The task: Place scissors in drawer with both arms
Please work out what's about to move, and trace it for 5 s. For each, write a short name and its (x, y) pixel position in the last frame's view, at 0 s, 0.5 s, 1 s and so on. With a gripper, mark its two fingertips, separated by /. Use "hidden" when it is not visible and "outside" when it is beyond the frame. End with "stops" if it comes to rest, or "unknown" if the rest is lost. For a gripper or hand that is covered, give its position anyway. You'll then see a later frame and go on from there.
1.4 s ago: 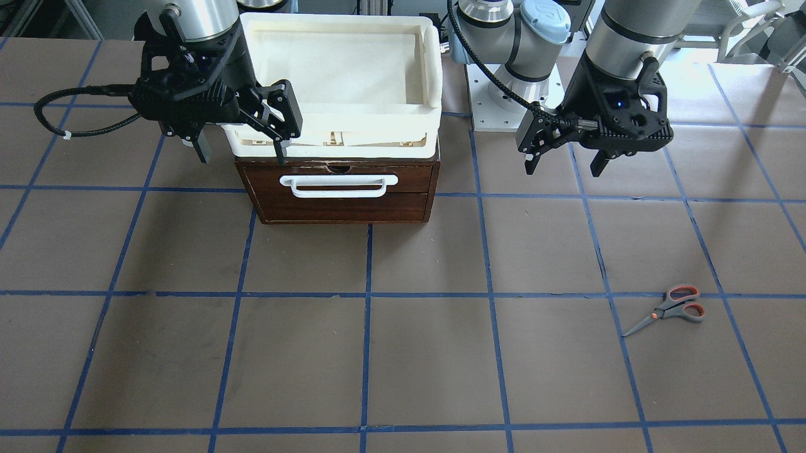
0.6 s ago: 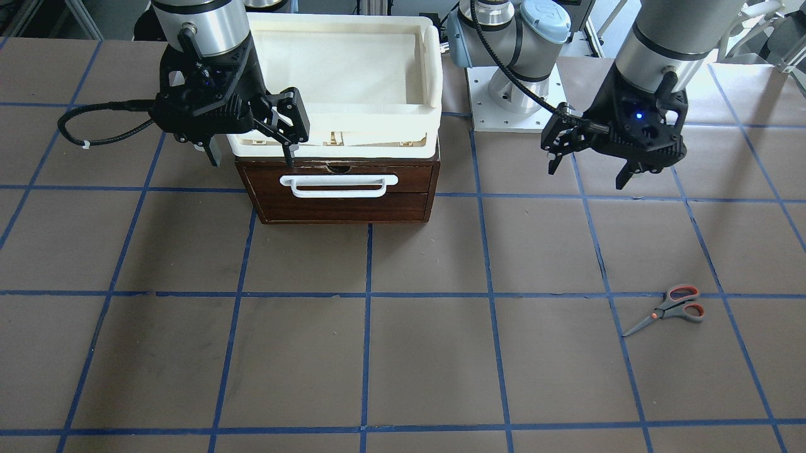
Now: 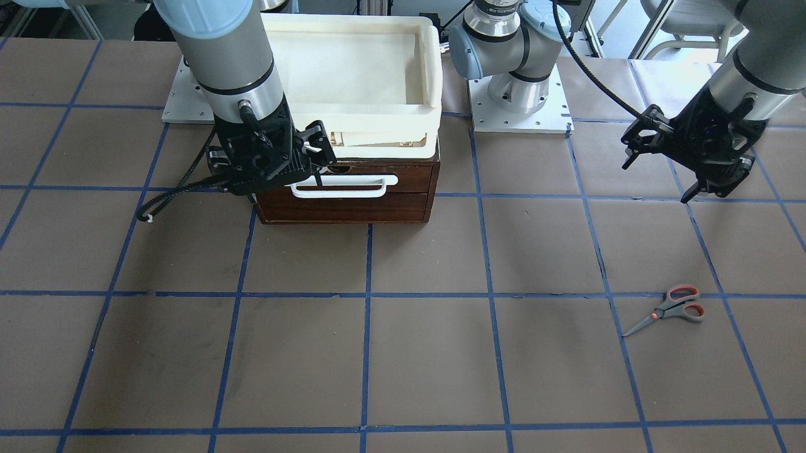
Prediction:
robot's left gripper: (680, 199)/(628, 168) (707, 212)/(670, 172) (708, 265)/(674, 228) (706, 296)/(672, 260) (697, 313)/(664, 276) (691, 324)/(660, 287) (686, 327)/(656, 290) (680, 327)/(653, 293) (672, 323)/(657, 303) (674, 325)/(664, 311) (680, 325)/(669, 311)
robot's right gripper: (319, 181)/(260, 197) (336, 174)/(299, 215) (324, 182)/(314, 233) (335, 190)/(335, 238) (339, 189)/(339, 234) (338, 185)/(337, 230) (333, 184)/(332, 228) (333, 187)/(333, 228) (334, 192)/(333, 229) (332, 204)/(332, 224) (334, 221)/(334, 237)

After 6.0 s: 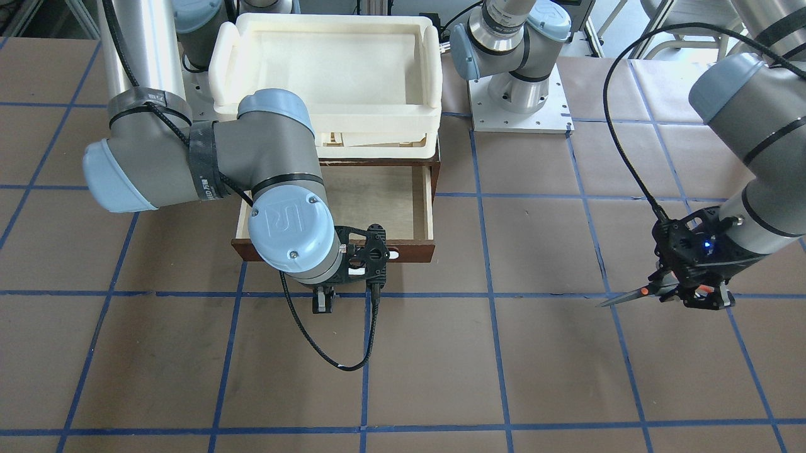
scissors with orange and grey handles: (671, 292) (647, 264) (623, 235) (599, 207) (583, 205) (546, 211) (496, 223) (456, 230) (426, 231) (396, 232) (377, 230)
wooden drawer with white handle: (336, 211) (338, 217) (340, 223) (342, 229) stops
robot's left gripper: (661, 299)/(651, 282) (630, 267)/(622, 248) (623, 226)/(615, 207) (592, 212)/(586, 194) (579, 212)/(573, 194) (545, 217)/(541, 199) (490, 228)/(486, 210) (441, 246)/(436, 228) (412, 244)/(406, 228) (390, 242)/(384, 226) (371, 239)/(366, 224)
robot's right gripper: (330, 267)/(329, 282) (331, 287)/(331, 300) (333, 293)/(333, 306) (333, 297)/(333, 311) (323, 278)/(311, 319) (298, 219)/(245, 262) (275, 152)/(205, 169) (272, 140)/(200, 148) (269, 143)/(197, 150) stops

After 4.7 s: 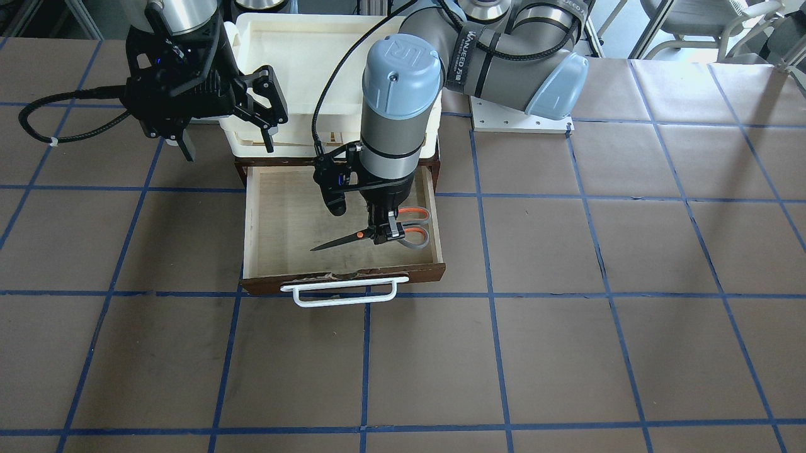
scissors with orange and grey handles: (382, 233) (373, 228) (365, 223) (366, 225) stops
robot's left gripper: (378, 240)/(373, 225) (367, 234)/(362, 219) (361, 230)/(357, 215) (362, 230)/(356, 213) (370, 233)/(357, 198) (417, 231)/(393, 191) (502, 208)/(470, 165) (603, 183)/(561, 142) (634, 170)/(578, 139) (589, 160)/(528, 141) (581, 145)/(519, 140)

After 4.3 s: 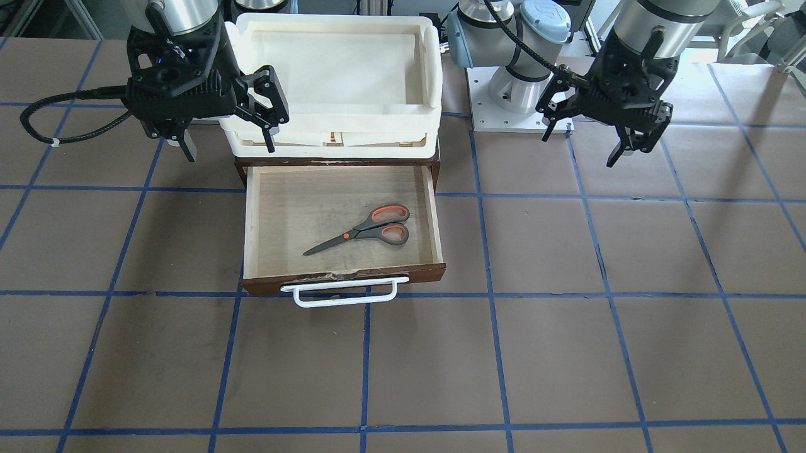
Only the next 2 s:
robot's left gripper: (604, 163)/(545, 140) (578, 151)/(516, 142) (568, 140)/(508, 139) stops

